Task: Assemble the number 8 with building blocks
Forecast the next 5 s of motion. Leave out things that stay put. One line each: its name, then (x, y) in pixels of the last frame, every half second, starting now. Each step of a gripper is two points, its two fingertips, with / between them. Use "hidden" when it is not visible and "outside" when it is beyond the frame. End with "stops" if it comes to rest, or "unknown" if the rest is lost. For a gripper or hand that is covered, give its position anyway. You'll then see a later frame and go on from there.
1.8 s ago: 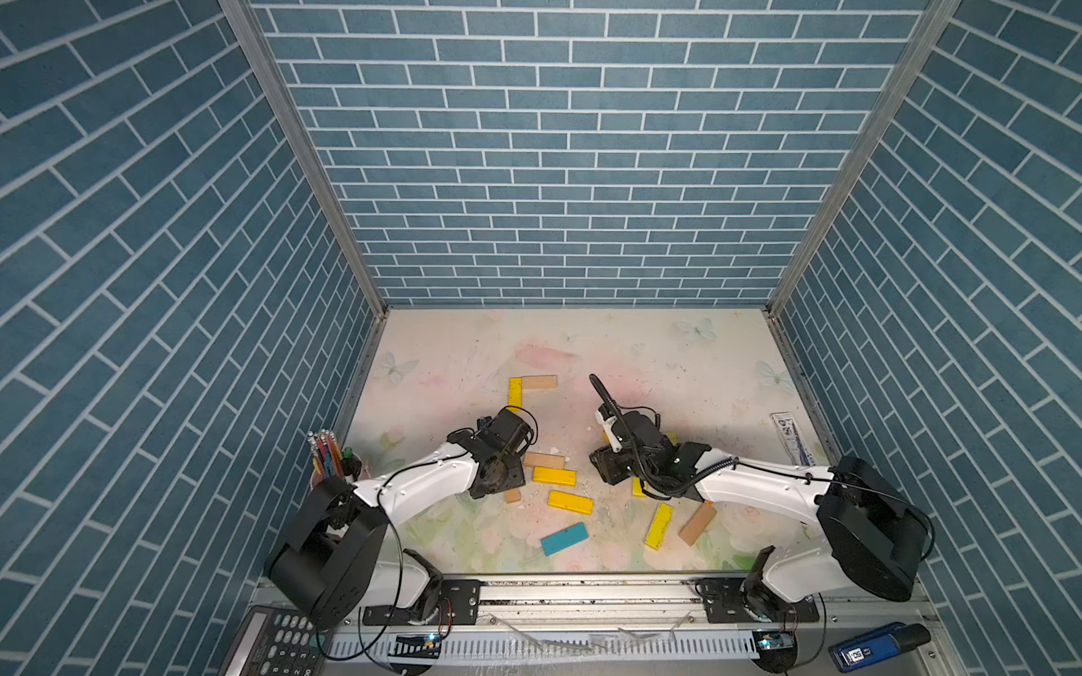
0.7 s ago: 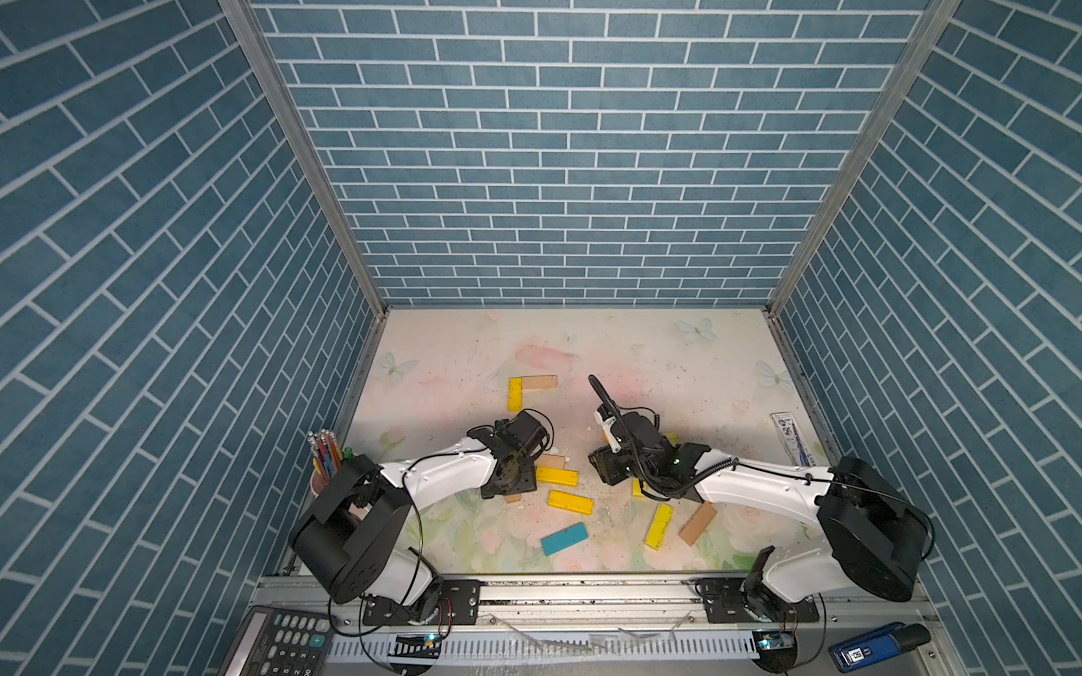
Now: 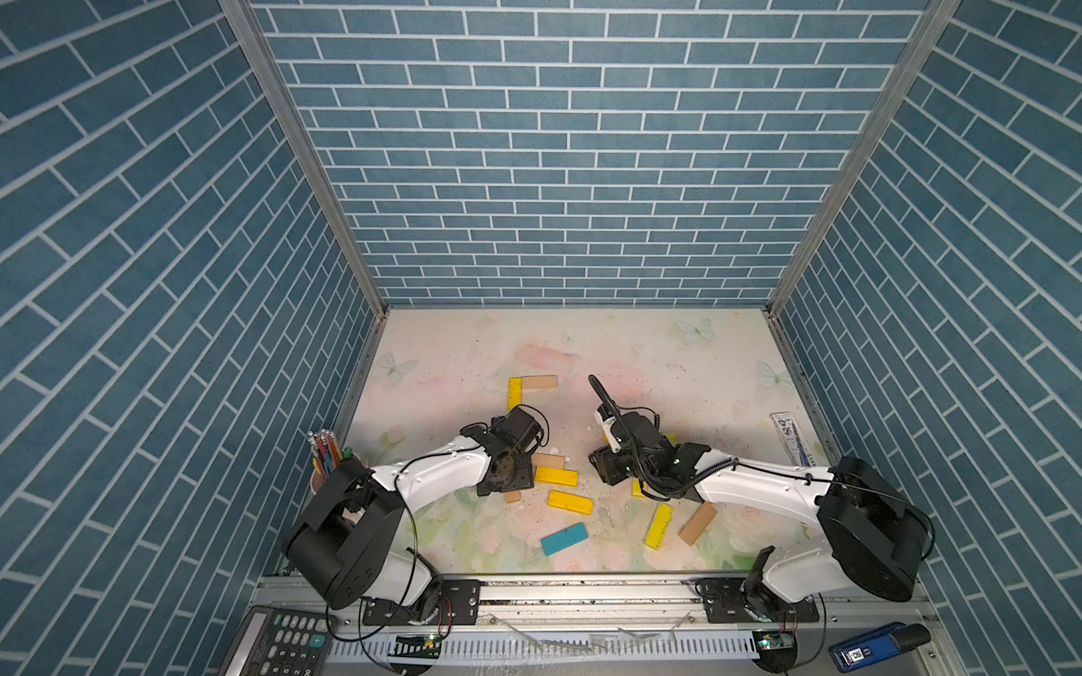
robot's left gripper: (494, 484)/(525, 479) (498, 480)/(520, 478) (499, 478)/(516, 476) (499, 457)/(514, 457) (522, 438)/(537, 439) (539, 434)/(555, 436) (536, 436)/(563, 439) (527, 425)/(568, 426) (489, 470)/(530, 468) (496, 480)/(522, 478) (499, 476)/(513, 474)
robot's right gripper: (589, 459)/(608, 449) (589, 456)/(608, 447) (590, 456)/(608, 447) (587, 457)/(617, 444) (590, 456)/(626, 441) (594, 456)/(630, 442) (596, 456)/(631, 442) (596, 456)/(630, 443) (584, 456)/(615, 443) stops

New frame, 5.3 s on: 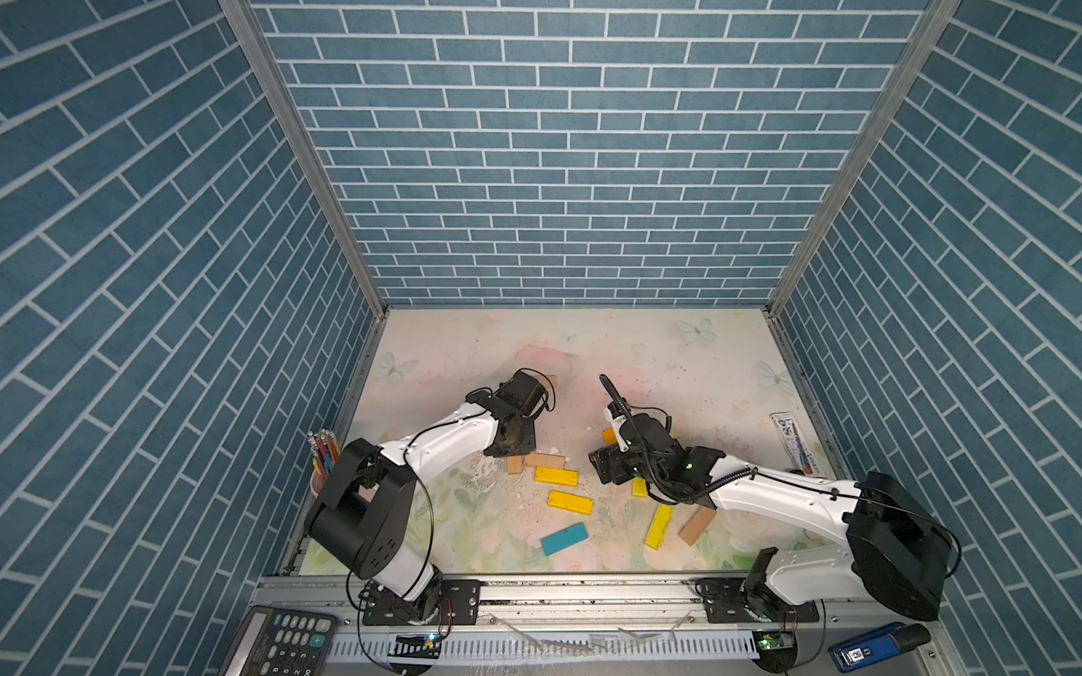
tan wooden block: (514, 453) (524, 443) (534, 433) (544, 422) (544, 422) (544, 422) (544, 422) (544, 422) hidden hidden (561, 414)
robot's left gripper: (507, 449)/(521, 448) (535, 417)/(548, 415) (536, 416)/(558, 413) (507, 419)/(548, 410) (470, 450)/(513, 440) (464, 454)/(507, 445) stops
robot's right gripper: (590, 457)/(620, 444) (592, 456)/(623, 443) (594, 457)/(625, 444) (592, 452)/(622, 440) (574, 432)/(605, 422) (558, 418)/(591, 408) (555, 423)/(586, 413) (551, 425)/(580, 416) (537, 423)/(567, 412) (537, 434)/(566, 422) (565, 429)/(587, 422)

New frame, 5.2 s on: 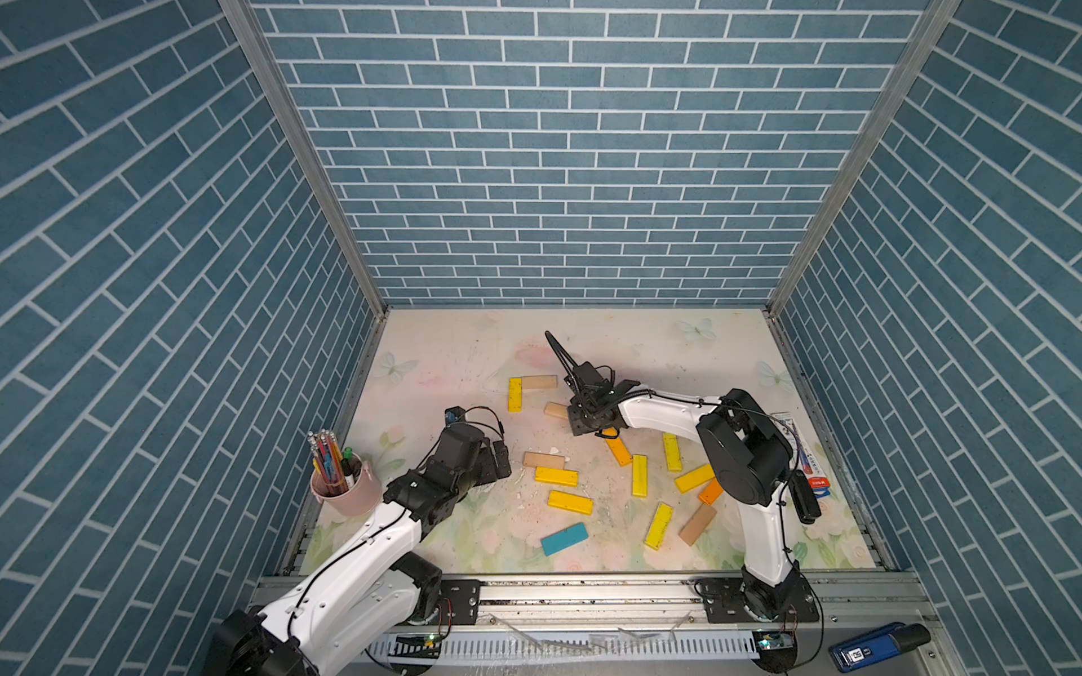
tan wooden block: (561, 414) (561, 414) (556, 410) (552, 407) (546, 407) stops
robot's left gripper: (465, 461)/(507, 450) (469, 462)/(510, 452) (468, 461)/(509, 449) (466, 461)/(506, 447) (466, 462)/(506, 447) (466, 462)/(506, 447) (467, 462)/(507, 447) (467, 462)/(507, 448) (467, 462)/(507, 448) (474, 463)/(514, 453) (500, 450)/(541, 450)
robot's right gripper: (571, 423)/(588, 419) (569, 423)/(583, 419) (565, 418)/(578, 412) (560, 415)/(572, 407) (553, 413)/(566, 406) (550, 414)/(562, 406) (548, 415)/(560, 408) (545, 417)/(558, 409) (544, 417)/(557, 408) (563, 435)/(584, 423) (584, 433)/(608, 423)

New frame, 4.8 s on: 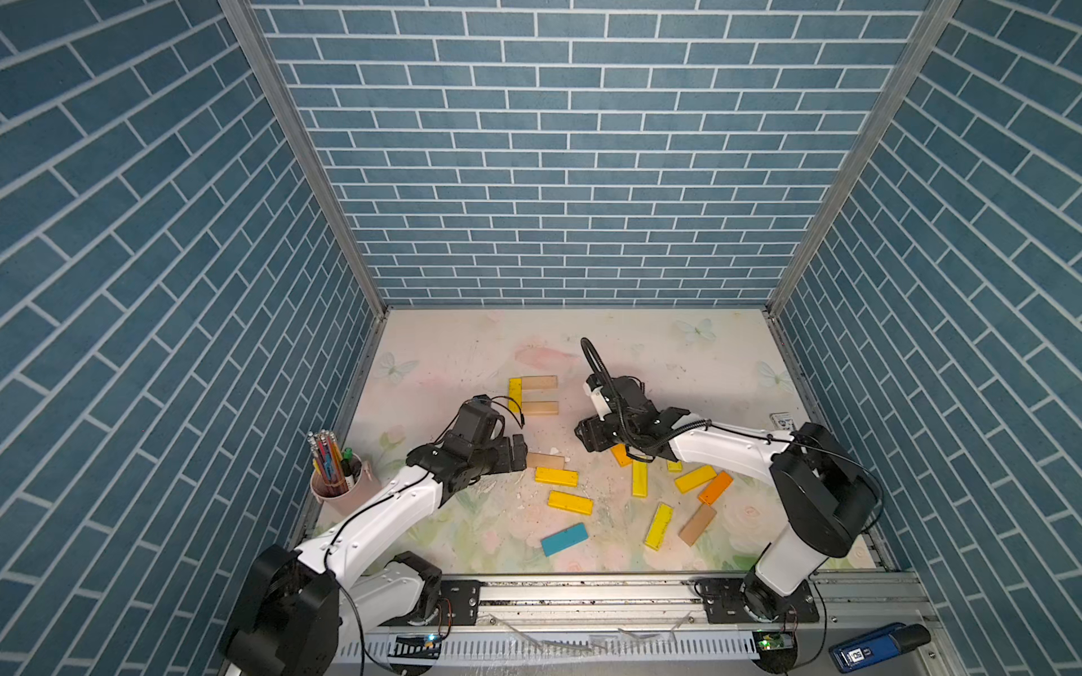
robot's left gripper: (485, 454)/(526, 449) (513, 450)/(553, 457) (515, 455)/(554, 465) (493, 465)/(531, 472) (499, 466)/(537, 475) (510, 457)/(550, 470) (526, 448)/(556, 459) (531, 458)/(550, 465) (534, 461)/(547, 465) (513, 466)/(526, 468) (501, 461)/(514, 461)
robot's right gripper: (574, 432)/(598, 422) (599, 439)/(624, 429) (608, 445)/(634, 437) (606, 442)/(632, 435) (607, 443)/(633, 435) (608, 444)/(634, 437) (608, 445)/(634, 438) (608, 447)/(634, 439) (608, 447)/(634, 439) (606, 443)/(632, 435) (607, 437)/(633, 430)

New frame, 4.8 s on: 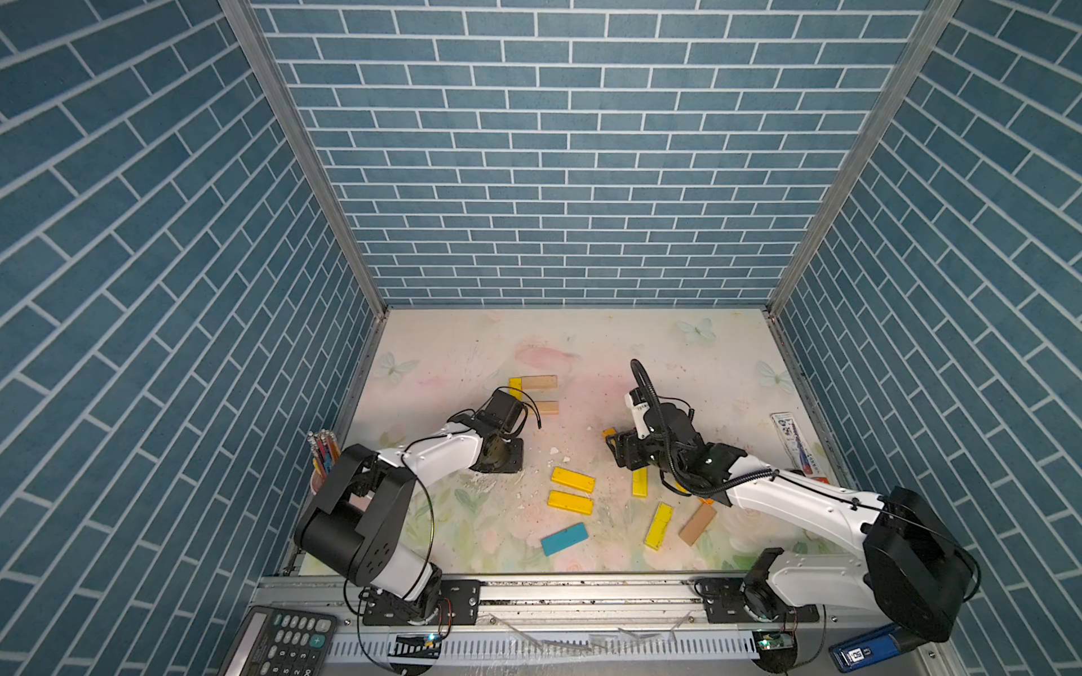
robot's left gripper: (502, 464)/(515, 464) (500, 455)/(512, 455) (502, 445)/(515, 445) (504, 441)/(517, 441) (507, 436)/(520, 436) (507, 435)/(522, 434) (501, 439)/(531, 437) (494, 447)/(533, 440) (491, 446)/(528, 434) (499, 449)/(533, 435) (507, 444)/(538, 430)

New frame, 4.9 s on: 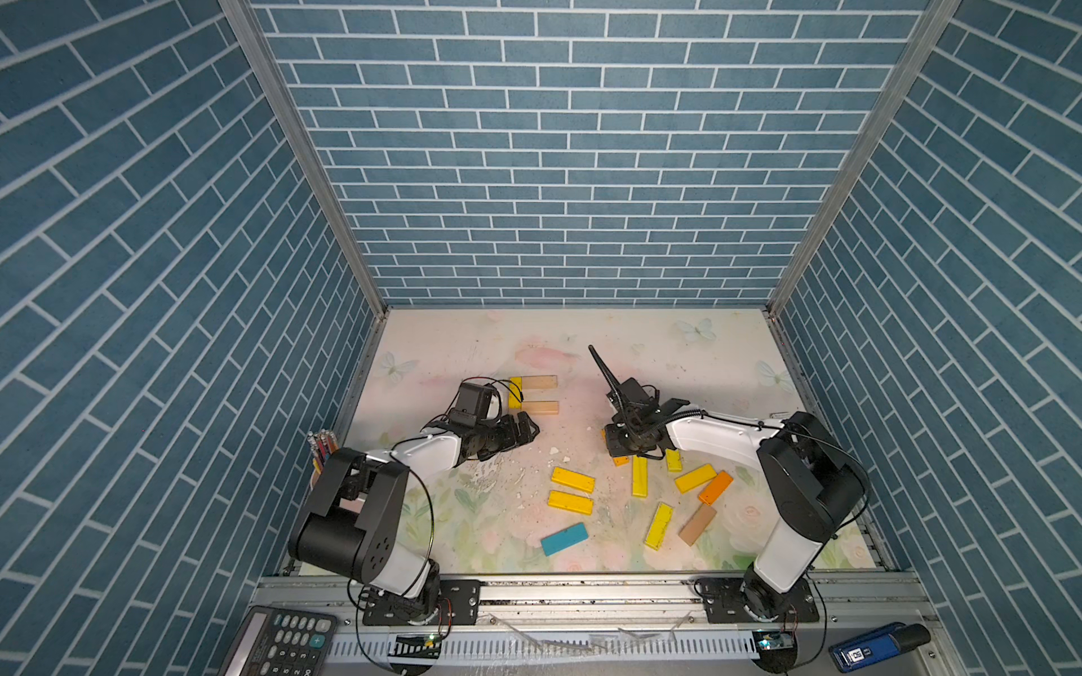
amber orange block: (615, 446) (611, 445) (609, 444) (609, 444) (611, 443) (603, 426) (588, 399) (575, 392) (570, 392) stops
robot's right gripper: (607, 445)/(620, 444) (604, 440)/(616, 439) (591, 409)/(604, 410) (605, 440)/(621, 440) (602, 443)/(616, 442) (598, 423)/(609, 423) (581, 394)/(592, 395) (568, 388)/(578, 390) (563, 389)/(573, 391) stops

